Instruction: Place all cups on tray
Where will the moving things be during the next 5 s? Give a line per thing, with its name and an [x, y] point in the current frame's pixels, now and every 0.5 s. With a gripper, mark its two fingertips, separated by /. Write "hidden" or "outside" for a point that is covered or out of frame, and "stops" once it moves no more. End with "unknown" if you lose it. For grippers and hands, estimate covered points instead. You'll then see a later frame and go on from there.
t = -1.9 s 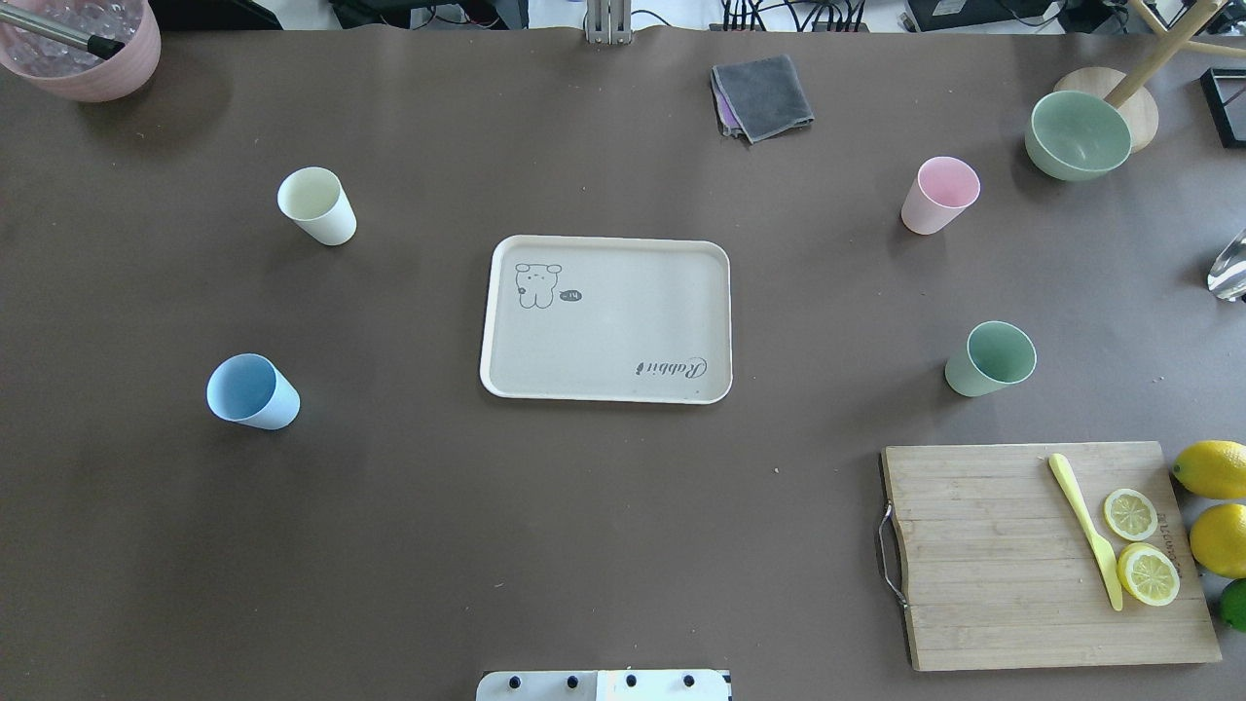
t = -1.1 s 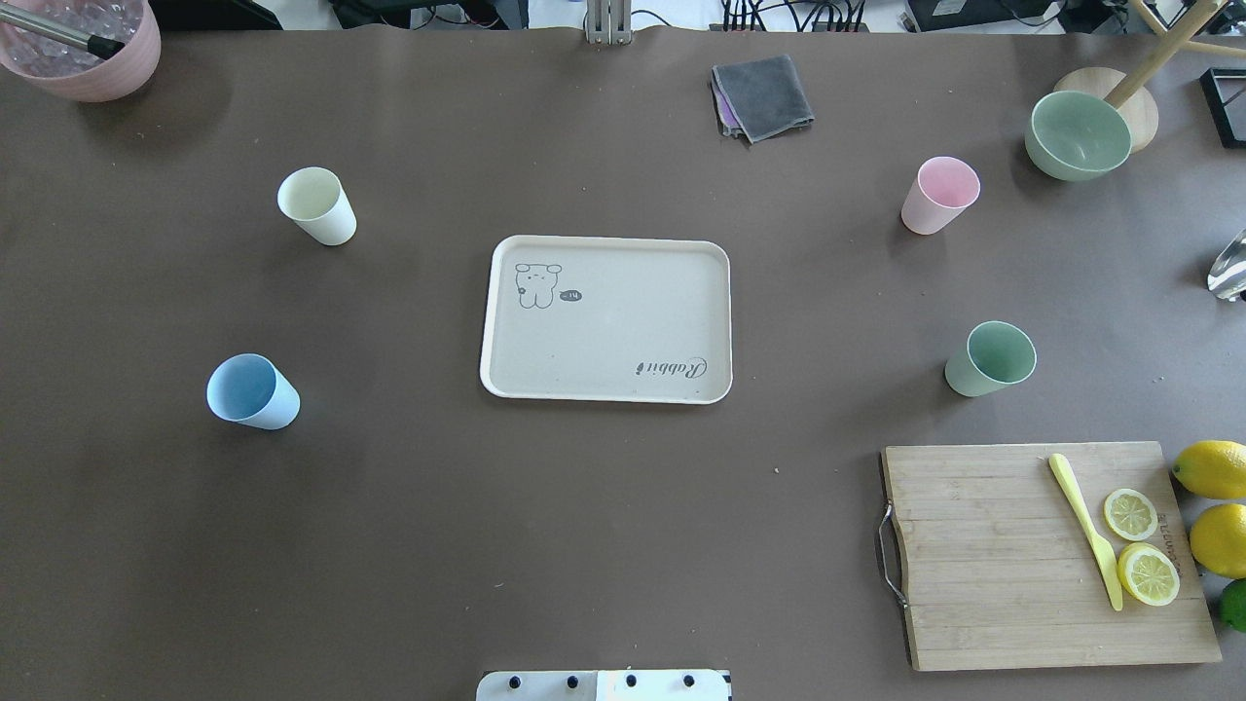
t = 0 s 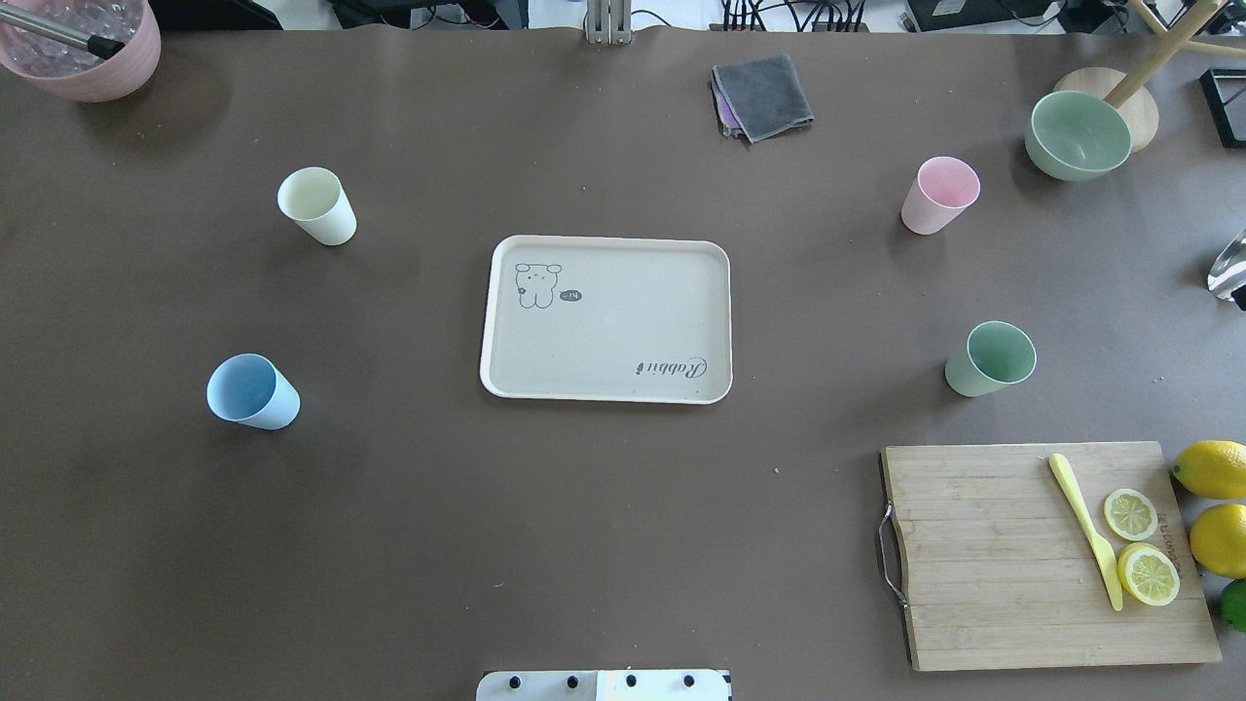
green cup: [991, 358] [991, 358] [991, 358] [991, 358] [991, 358] [991, 358] [991, 358] [980, 351] [839, 340] [712, 336] [688, 337]
robot's left gripper: outside outside outside outside outside outside outside outside outside/[49, 264] [77, 313]/[155, 317] [137, 361]/[210, 369]
robot's right gripper: [1240, 301]/outside [1240, 302]/outside [1235, 292]/outside [1186, 294]/[1239, 279] [1067, 319]/[1123, 306] [1017, 348]/[1072, 339] [1004, 358]/[1055, 349] [1002, 355]/[1006, 354] [874, 317]/[876, 317] [726, 348]/[728, 349] [698, 331]/[730, 337]

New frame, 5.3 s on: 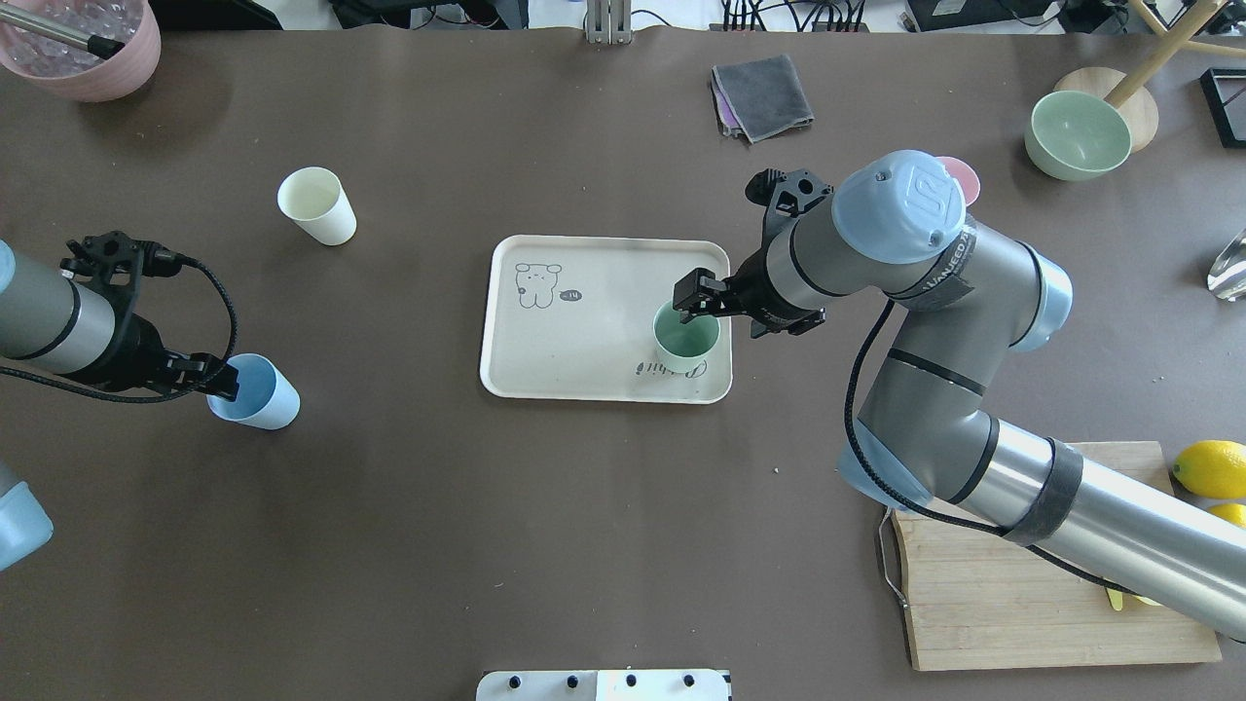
blue cup: [253, 391] [292, 377] [359, 358] [484, 329] [565, 312] stops
pink cup: [940, 195] [940, 195] [940, 195] [940, 195] [940, 195] [937, 194] [915, 195] [836, 210] [746, 251] [712, 275] [706, 275]
cream cup: [317, 204] [317, 204] [317, 204] [317, 204] [317, 204] [317, 204] [317, 204] [317, 204] [323, 205] [355, 209] [469, 238]
robot's left gripper: [164, 382]/[233, 390] [241, 387]/[257, 388] [337, 336]/[339, 336] [483, 307]/[485, 307] [546, 310]/[548, 310] [461, 259]/[508, 257] [255, 154]/[331, 164] [217, 153]/[285, 162] [247, 193]/[303, 202] [329, 199]/[336, 200] [472, 232]/[474, 232]
robot's right gripper: [691, 318]/[744, 329] [769, 278]/[828, 294] [931, 222]/[984, 231] [986, 194]/[1038, 200] [967, 169]/[1018, 177] [941, 187]/[988, 194] [939, 199]/[944, 200] [859, 214]/[861, 215] [767, 258]/[769, 259] [734, 280]/[736, 280] [719, 257]/[762, 262]

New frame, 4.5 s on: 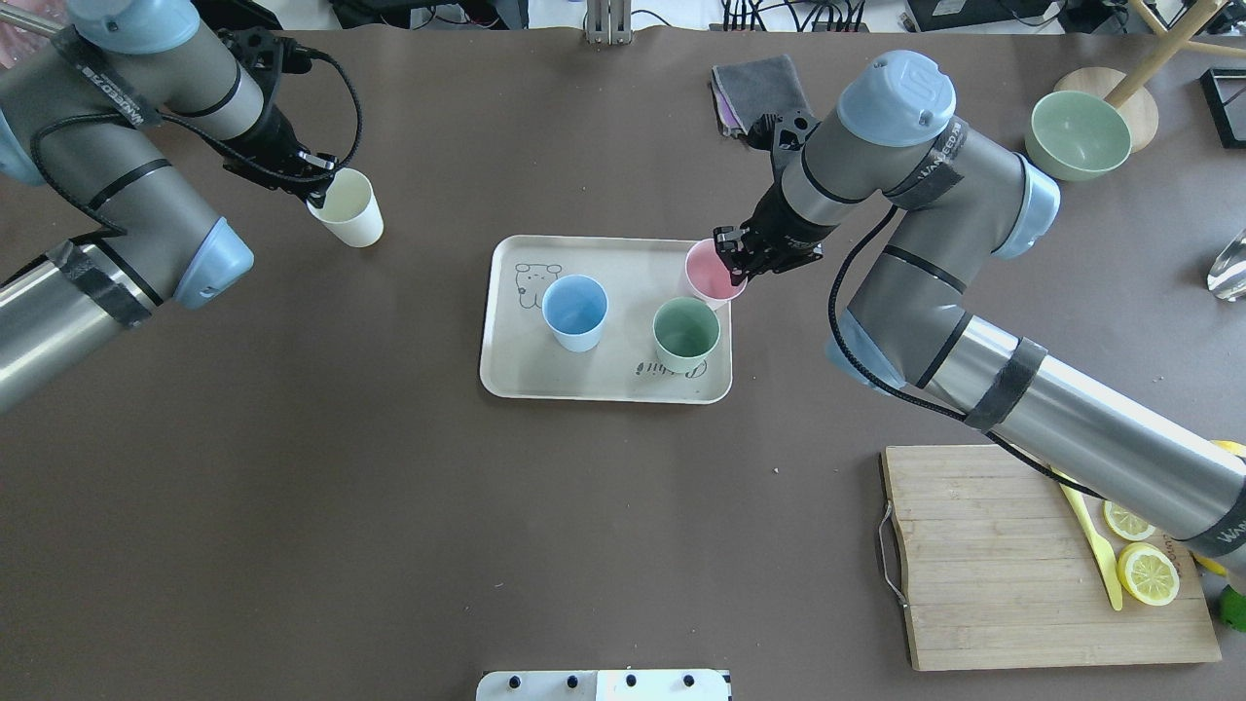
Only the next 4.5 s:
cream cup: [345, 206] [458, 236] [535, 259] stops
robot's left gripper: [316, 201]/[327, 202] [461, 226]/[463, 226] [495, 260]/[521, 258] [293, 201]/[365, 213] outside/[34, 193] outside outside outside outside outside
robot's right gripper: [737, 279]/[739, 279] [716, 264]/[753, 268] [799, 201]/[864, 212] [951, 175]/[1014, 186] [1114, 192]/[1176, 197] outside outside outside outside outside

